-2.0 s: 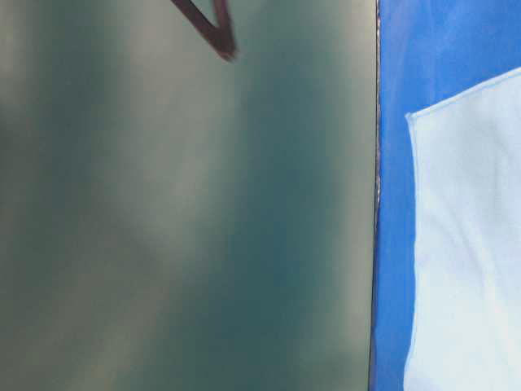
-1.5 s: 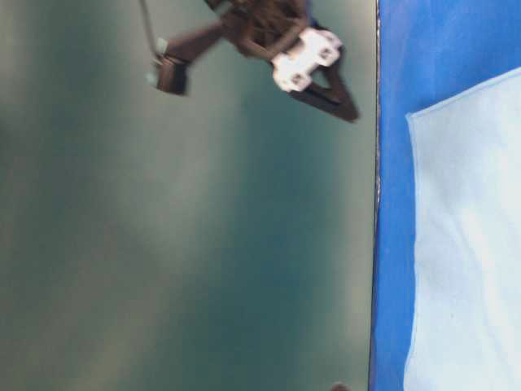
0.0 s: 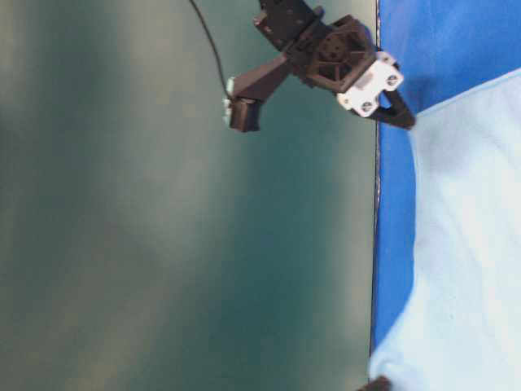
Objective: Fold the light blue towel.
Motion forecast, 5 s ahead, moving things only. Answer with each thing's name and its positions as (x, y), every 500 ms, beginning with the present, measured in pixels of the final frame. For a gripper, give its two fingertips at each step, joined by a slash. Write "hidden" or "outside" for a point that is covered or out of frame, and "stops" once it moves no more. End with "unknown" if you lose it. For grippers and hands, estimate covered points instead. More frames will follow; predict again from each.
light blue towel: (468, 244) (458, 244) (453, 241) (485, 233) (497, 228) (502, 225) (503, 224) (503, 224) (503, 224) (503, 223) (487, 216)
right gripper: (410, 128)/(414, 122) (371, 136)/(375, 131) (375, 134)/(379, 130) (448, 93)/(453, 86) (484, 79)/(491, 66) (508, 73)/(515, 53) (504, 88)/(512, 70) (492, 108)/(499, 96) (501, 115)/(507, 105) (500, 112)/(505, 104) (456, 108)/(462, 100)
left gripper: (382, 377)/(389, 381) (361, 389)/(366, 389) outside outside outside outside outside outside outside outside outside

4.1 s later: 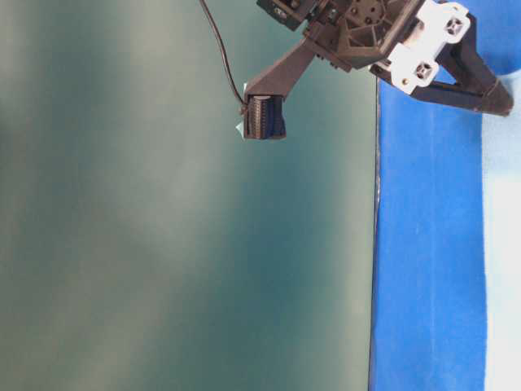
light blue towel: (503, 224) (503, 222) (482, 213) (443, 219) (404, 225) (393, 184) (403, 131) (423, 59) (436, 57) (454, 107) (462, 132)
right gripper: (506, 114)/(512, 104) (497, 112)/(503, 103) (444, 107)/(450, 99) (377, 100)/(383, 93) (311, 93)/(316, 87) (285, 121)/(290, 115) (275, 145)/(279, 139) (277, 95)/(281, 90) (307, 100)/(311, 95) (338, 161)/(343, 155) (343, 183)/(349, 177)
left gripper: outside outside outside outside outside (309, 182)/(321, 189) (323, 103)/(337, 111) outside (485, 29)/(501, 37) (507, 106)/(513, 115) (519, 173)/(519, 190)

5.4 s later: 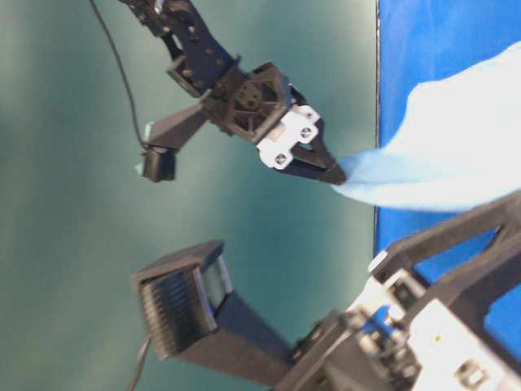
light blue towel: (460, 140) (470, 169) (471, 169) (471, 169) (471, 170) (471, 170) (471, 171) (464, 169) (453, 165) (442, 156) (443, 152)
right gripper: (339, 184)/(345, 178) (297, 173)/(303, 167) (294, 126)/(300, 121) (291, 80)/(298, 74) (299, 49)/(305, 43) (350, 83)/(355, 76) (400, 117)/(405, 109) (404, 128)/(408, 120) (376, 122)/(380, 116) (353, 109)/(357, 103) (363, 83)/(368, 76)
left gripper: (519, 195)/(519, 220) (390, 236)/(429, 265) (355, 265)/(384, 286) (321, 294)/(339, 308) (303, 309)/(313, 318) (351, 272)/(360, 278) (399, 234)/(407, 238) (404, 218)/(411, 221) (378, 213)/(385, 218) (355, 205)/(362, 209) (384, 215)/(393, 220)

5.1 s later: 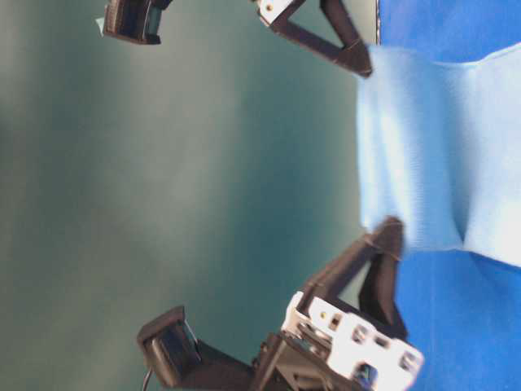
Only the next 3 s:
light blue towel: (444, 152) (474, 147) (491, 155) (491, 167) stops
right gripper: (366, 77)/(371, 70) (438, 72)/(443, 66) (485, 66)/(493, 56) (426, 52)/(437, 39) (324, 47)/(335, 37) outside outside
left gripper: (391, 218)/(401, 223) (472, 230)/(481, 237) (506, 248)/(519, 263) (420, 273)/(447, 300) (314, 285)/(339, 311) outside outside

